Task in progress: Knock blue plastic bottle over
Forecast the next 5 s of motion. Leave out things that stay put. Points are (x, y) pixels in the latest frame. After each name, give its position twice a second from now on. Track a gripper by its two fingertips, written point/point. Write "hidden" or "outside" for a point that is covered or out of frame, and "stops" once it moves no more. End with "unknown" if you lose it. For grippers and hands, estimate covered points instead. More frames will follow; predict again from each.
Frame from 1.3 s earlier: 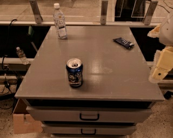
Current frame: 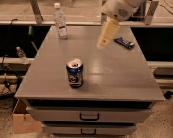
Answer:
clear plastic bottle with white label and cap: (60, 22) (60, 22) (60, 22) (60, 22) (60, 22) (60, 22) (60, 22) (60, 22) (60, 22) (61, 21) (66, 18)
robot gripper with yellow fingers: (100, 47)/(102, 11) (85, 39)/(87, 20) (79, 36)/(80, 24) (72, 36)/(75, 25) (62, 34)/(66, 24) (57, 31)/(60, 22) (53, 30)/(57, 21) (51, 29)/(55, 21) (53, 27)/(55, 21) (55, 24)/(56, 20) (61, 22)/(61, 18)

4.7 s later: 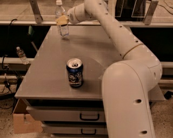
clear plastic bottle with white label and cap: (62, 19) (68, 17) (73, 20) (78, 26) (82, 31) (80, 37) (77, 43) (74, 49) (71, 55) stops
robot gripper with yellow fingers: (56, 23)/(57, 19) (63, 21)/(63, 17) (69, 24)/(69, 20) (74, 30)/(74, 26) (79, 37)/(79, 32) (77, 42)/(77, 37) (74, 47)/(75, 41) (71, 49)/(74, 38) (70, 50)/(73, 37) (76, 47)/(79, 34) (87, 40)/(89, 31)

